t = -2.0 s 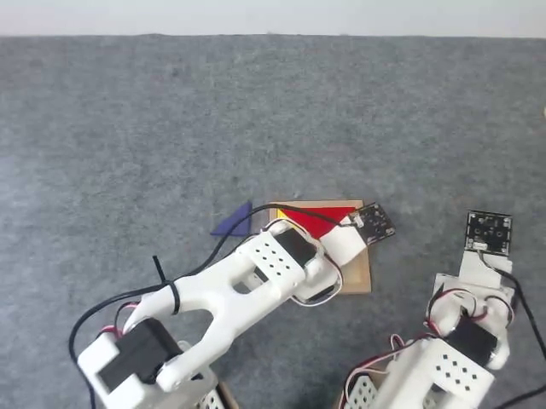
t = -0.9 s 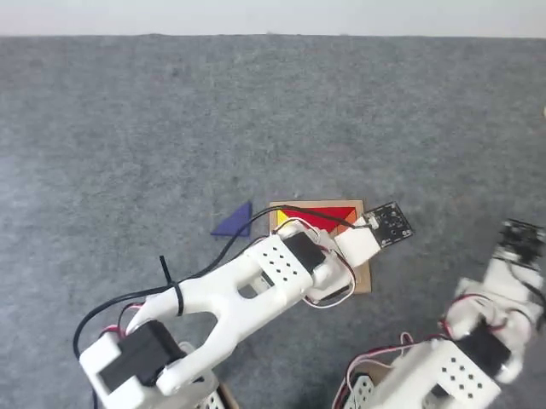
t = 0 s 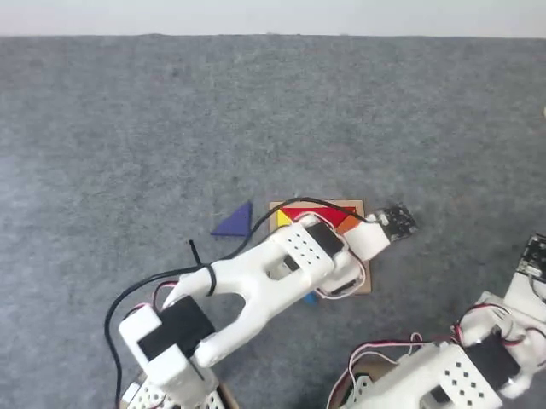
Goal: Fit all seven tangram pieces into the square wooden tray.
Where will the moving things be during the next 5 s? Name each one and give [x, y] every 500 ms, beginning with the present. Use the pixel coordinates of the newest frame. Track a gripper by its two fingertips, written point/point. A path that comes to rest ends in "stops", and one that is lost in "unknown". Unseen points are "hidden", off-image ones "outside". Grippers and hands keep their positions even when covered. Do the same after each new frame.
blue triangle piece: [304, 290] [284, 277] [283, 276] [283, 276] hidden hidden hidden hidden [283, 276] [283, 276] hidden
square wooden tray: [319, 247] [311, 240] stops
left gripper: [305, 271]/[315, 285] [275, 245]/[284, 257] [208, 254]/[218, 267] [236, 271]/[244, 284] [253, 277]/[259, 290] [258, 276]/[263, 289] [255, 277]/[260, 288] [247, 277]/[252, 289] [235, 282]/[240, 293] [252, 289]/[256, 299] [259, 274]/[264, 284]
right gripper: [496, 299]/[505, 303] [493, 300]/[502, 304] [456, 293]/[466, 295] [443, 294]/[454, 295] stops

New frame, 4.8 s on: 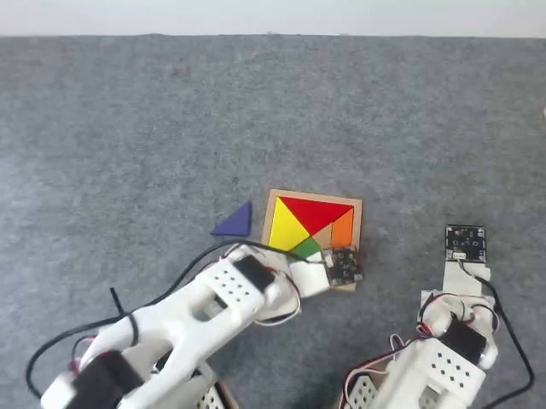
purple triangle piece: [236, 223] [236, 223] [236, 223] [236, 223] [236, 223] hidden [229, 174] [229, 174] [229, 174] [228, 169] [228, 162]
left gripper: [264, 283]/[268, 293] [250, 260]/[258, 272] [235, 236]/[249, 250] [221, 213]/[240, 228] [223, 213]/[250, 235] [227, 212]/[251, 232] [211, 186]/[234, 198] [205, 162]/[220, 179] [215, 159]/[224, 186] [222, 159]/[228, 184] [222, 154]/[226, 170]

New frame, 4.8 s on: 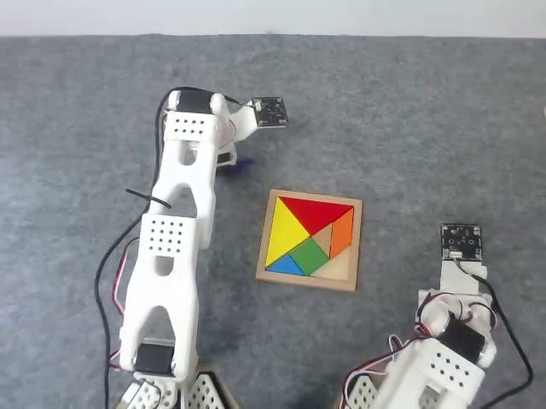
purple triangle piece: [228, 162] hidden hidden hidden hidden hidden hidden [336, 265] stops
left gripper: [222, 157]/[225, 173] [221, 149]/[226, 165] [221, 141]/[227, 157] [278, 221]/[282, 239] [312, 257]/[315, 274] [317, 259]/[320, 276] [266, 222]/[277, 236] [202, 177]/[223, 186] [173, 199]/[192, 202] [180, 238]/[193, 242] [182, 248]/[194, 251]
right gripper: [438, 295]/[448, 295] [438, 295]/[448, 295] [438, 295]/[448, 295] [477, 302]/[487, 305] [503, 316]/[512, 321] [507, 319]/[515, 325] [501, 308]/[510, 314] [494, 296]/[503, 300] [456, 286]/[467, 288] [418, 283]/[428, 282] [384, 275]/[393, 272]

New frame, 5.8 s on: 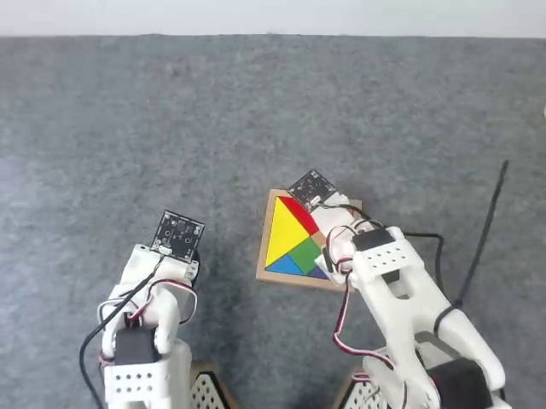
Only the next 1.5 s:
right gripper: [331, 261]/[339, 256] [356, 248]/[365, 244] [388, 270]/[398, 268] [389, 267]/[399, 264]

